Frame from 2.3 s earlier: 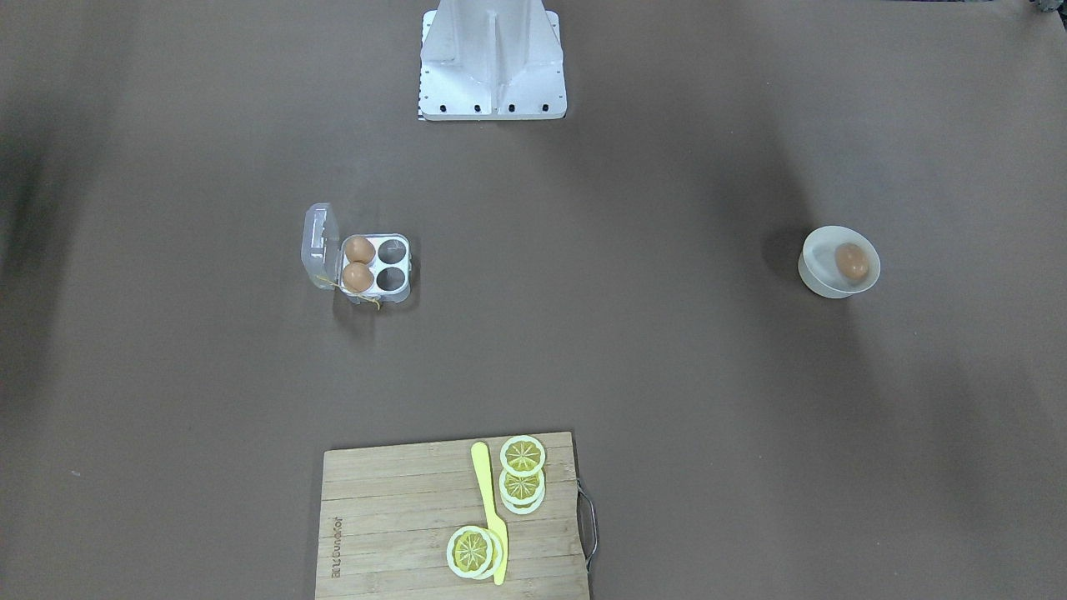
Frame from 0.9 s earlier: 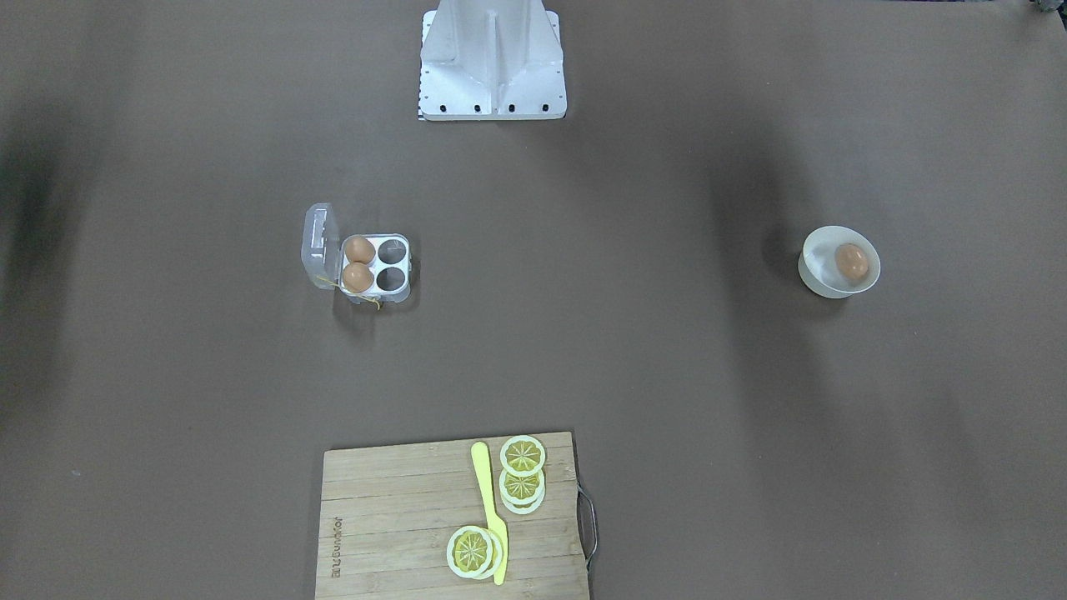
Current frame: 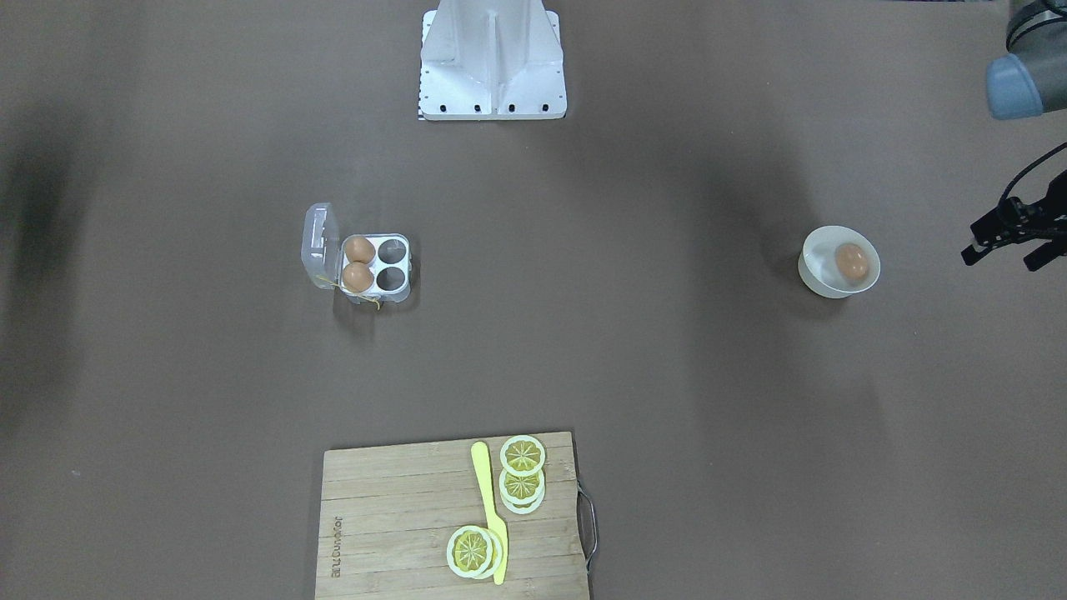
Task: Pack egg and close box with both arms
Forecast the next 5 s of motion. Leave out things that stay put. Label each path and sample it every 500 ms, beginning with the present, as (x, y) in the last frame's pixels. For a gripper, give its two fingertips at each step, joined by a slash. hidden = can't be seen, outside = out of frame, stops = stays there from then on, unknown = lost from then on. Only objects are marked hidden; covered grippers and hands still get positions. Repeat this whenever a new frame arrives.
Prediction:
robot's left gripper: (1028, 266)/(970, 260) (955, 281)/(898, 277) (906, 280)/(851, 278) (899, 272)/(845, 271) (885, 263)/(833, 262) (865, 262)/(813, 260) (869, 259)/(817, 257) (866, 257)/(815, 256) (860, 260)/(809, 258) (851, 264)/(806, 262) (847, 267)/(807, 265)

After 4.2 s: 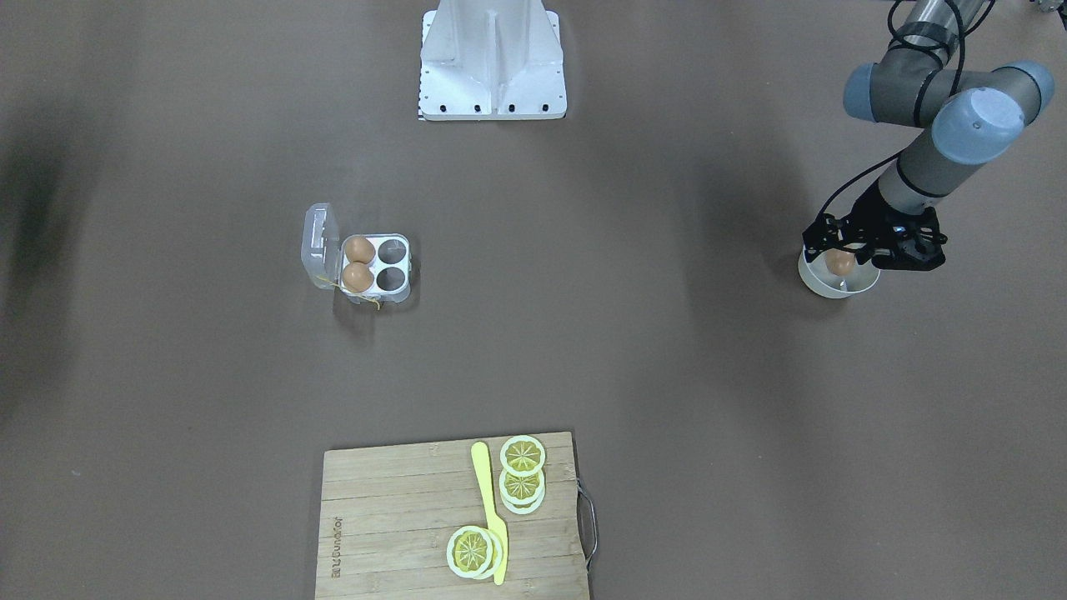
brown egg: (840, 260) (839, 260) (837, 260) (835, 260) (831, 260) (827, 259) (823, 251) (816, 250) (792, 258) (752, 268) (713, 272)
robot's left gripper: (857, 261)/(808, 259) (848, 266)/(806, 264) (847, 266)/(808, 264) (846, 264)/(808, 262) (838, 267)/(812, 265) (833, 265)/(807, 263) (828, 254)/(802, 251) (832, 253)/(806, 249) (797, 269)/(771, 263) (750, 277)/(724, 270) (685, 284)/(662, 275)

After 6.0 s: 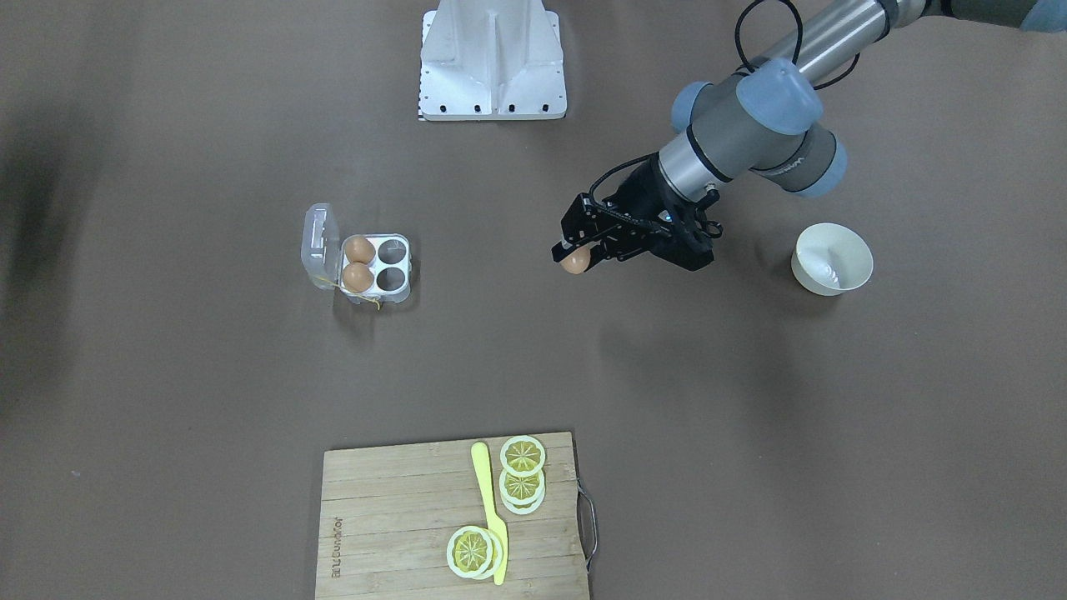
brown egg: (575, 258) (542, 253) (497, 253) (445, 255) (418, 260) (400, 267) (391, 260) (385, 254) (386, 265) (387, 276) (387, 278)
robot's left gripper: (580, 267)/(557, 258) (530, 261)/(504, 253) (490, 261)/(463, 254) (449, 264)/(421, 258) (418, 269)/(389, 263) (408, 279)/(379, 274) (400, 268)/(372, 263) (392, 261)/(364, 256) (392, 260)/(362, 255) (397, 260)/(358, 252) (406, 257)/(356, 247)

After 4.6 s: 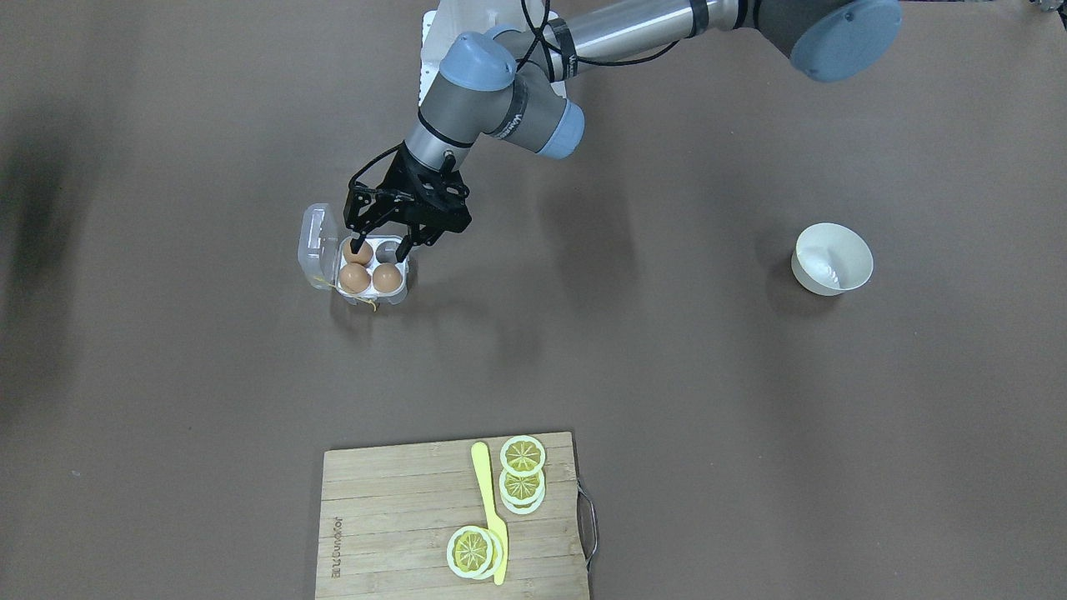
robot's left gripper: (397, 260)/(356, 251) (413, 255)/(361, 246) (503, 274)/(442, 263) (633, 283)/(568, 273) (784, 279)/(712, 267) (943, 283)/(867, 268) outside/(999, 251) outside outside outside outside
robot's right gripper: outside outside outside outside outside (41, 281)/outside (131, 293)/(109, 305) (217, 290)/(215, 291) (268, 273)/(267, 273) (298, 255)/(297, 255) (316, 245)/(315, 245)

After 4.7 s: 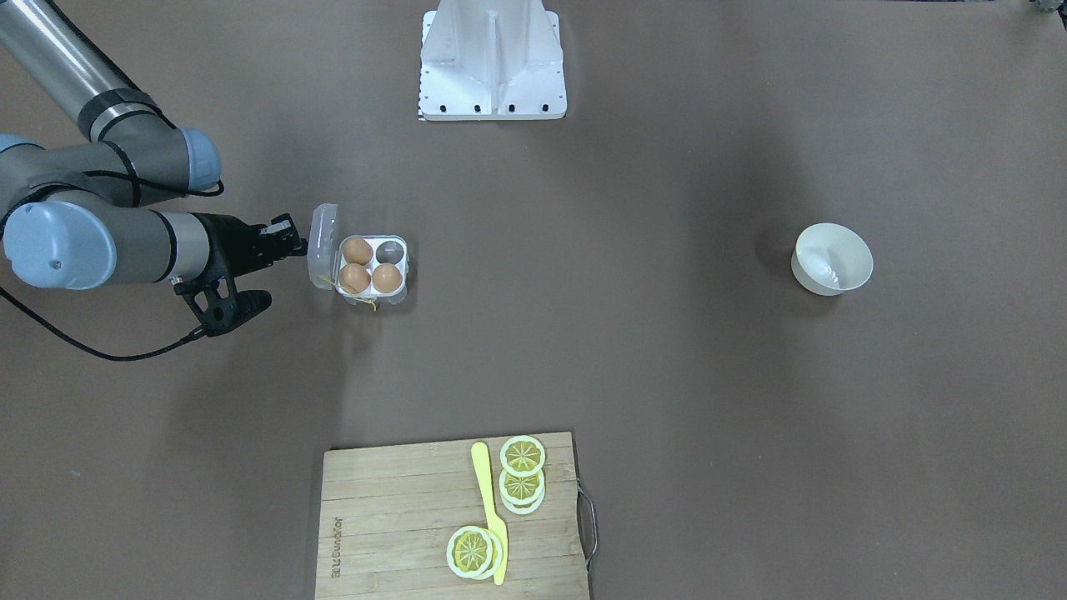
robot's right gripper: (306, 248)/(306, 248) (328, 244)/(328, 244) (335, 248)/(333, 249) (283, 280)/(276, 284) (187, 330)/(154, 343) (70, 358)/(9, 375) outside outside outside outside outside

